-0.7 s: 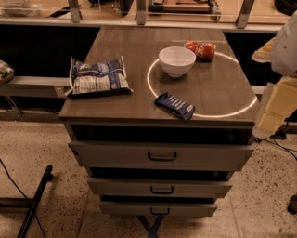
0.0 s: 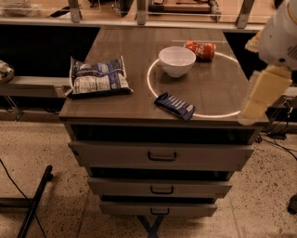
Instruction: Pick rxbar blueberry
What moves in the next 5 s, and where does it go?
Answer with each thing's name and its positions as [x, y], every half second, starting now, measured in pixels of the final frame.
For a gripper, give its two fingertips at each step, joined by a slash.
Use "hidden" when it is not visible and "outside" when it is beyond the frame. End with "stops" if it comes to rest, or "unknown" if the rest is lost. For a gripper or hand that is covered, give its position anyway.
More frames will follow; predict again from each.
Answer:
robot gripper with yellow fingers: [246, 122]/[247, 47] [214, 104]/[232, 35] [200, 97]/[225, 29] [189, 109]/[210, 41] [175, 120]/[194, 56] [158, 132]/[178, 72] [142, 143]/[161, 88] [155, 135]/[176, 81] [165, 131]/[186, 79] [171, 128]/[190, 82] [174, 124]/[189, 91]

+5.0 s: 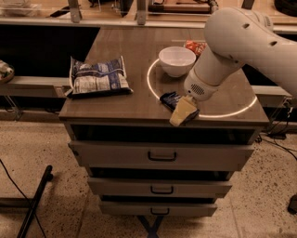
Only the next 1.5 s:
robot gripper with yellow fingers: [174, 124]/[189, 91] [176, 120]/[187, 94] [178, 117]/[185, 98] [179, 114]/[184, 101]

